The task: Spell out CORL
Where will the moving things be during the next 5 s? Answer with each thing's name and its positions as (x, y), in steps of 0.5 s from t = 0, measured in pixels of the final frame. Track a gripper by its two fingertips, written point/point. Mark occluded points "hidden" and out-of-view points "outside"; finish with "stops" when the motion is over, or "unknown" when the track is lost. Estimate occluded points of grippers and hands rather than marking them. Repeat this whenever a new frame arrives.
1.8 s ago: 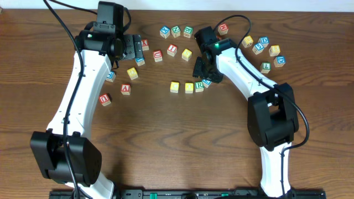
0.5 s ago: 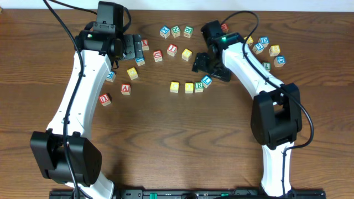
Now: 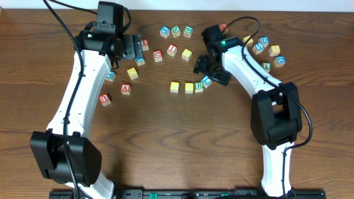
blue L block: (206, 81) (206, 82) (207, 83) (208, 84) (210, 84) (217, 85) hidden hidden hidden (212, 83) (212, 83)
robot's right gripper: (199, 73)/(218, 81) (202, 78)/(216, 85) (204, 80)/(215, 84) (205, 81)/(215, 82) (206, 83)/(217, 83) (215, 86)/(224, 85) (208, 95)/(218, 94) (202, 93)/(213, 92) (204, 88)/(216, 86) (215, 77)/(229, 78) (212, 71)/(227, 72)

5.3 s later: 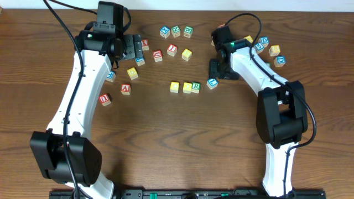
blue L block: (212, 83) (213, 86) (213, 90) (214, 90) (213, 91) (211, 90) (208, 87) (205, 88) stops
robot's left gripper: (107, 49)/(136, 48) (107, 49)/(136, 48) (107, 49)/(136, 48) (107, 49)/(136, 48) (107, 49)/(136, 48) (107, 49)/(136, 48) (107, 49)/(136, 48) (107, 49)/(136, 48) (107, 49)/(136, 48) (107, 49)/(136, 48) (119, 55)/(128, 54)
robot's right gripper: (214, 75)/(229, 76) (212, 80)/(227, 80) (208, 88)/(222, 86) (210, 91)/(219, 91) (207, 88)/(216, 88) (207, 87)/(213, 87) (206, 83)/(211, 83) (200, 84)/(208, 85) (197, 80)/(208, 81) (202, 72)/(214, 73) (210, 88)/(210, 88)

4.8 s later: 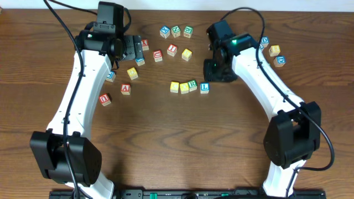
robot's left gripper: (108, 50)/(136, 48) (126, 75)/(128, 75) (137, 77)/(139, 76) (142, 75)/(145, 74) (153, 84)/(154, 83) (165, 83)/(166, 83) (165, 83)/(166, 83) (173, 85)/(174, 85) (173, 85)/(174, 85) (172, 85)/(173, 85) (170, 84)/(171, 84)
robot's right gripper: (207, 78)/(218, 79) (209, 96)/(209, 96) (206, 95)/(206, 95) (204, 90)/(204, 90) (218, 79)/(218, 79) (217, 85)/(217, 85) (214, 82)/(214, 82) (208, 82)/(209, 82) (207, 82)/(208, 82) (207, 85)/(207, 85) (211, 82)/(211, 82)

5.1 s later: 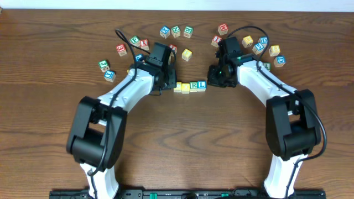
robot's left gripper: (169, 82)/(170, 82) (138, 60)/(139, 60) (129, 62)/(130, 62) (129, 62)/(130, 62) (129, 62)/(130, 62) (129, 62)/(130, 62) (129, 62)/(130, 62) (123, 59)/(127, 59) (101, 65)/(132, 59) stops
robot's right gripper: (212, 81)/(212, 81) (192, 80)/(192, 80) (181, 97)/(181, 97) (185, 95)/(185, 95) (185, 94)/(185, 94) (185, 93)/(185, 93) (185, 93)/(185, 93) (186, 82)/(187, 82) (219, 70)/(250, 69) (262, 94)/(298, 95) (279, 91)/(319, 95)

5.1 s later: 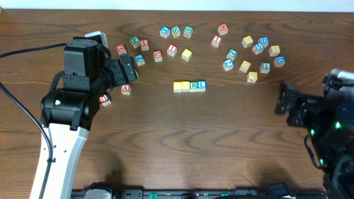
robot's left gripper: (101, 65)/(132, 59) (101, 65)/(132, 59) (101, 65)/(132, 60) (101, 65)/(132, 60) (101, 65)/(132, 60) (98, 73)/(129, 66) (77, 79)/(110, 74) (79, 110)/(109, 105) (83, 116)/(113, 113) stops
robot's right gripper: (281, 81)/(321, 87) (279, 88)/(315, 89) (265, 106)/(296, 107) (258, 112)/(288, 112) stops

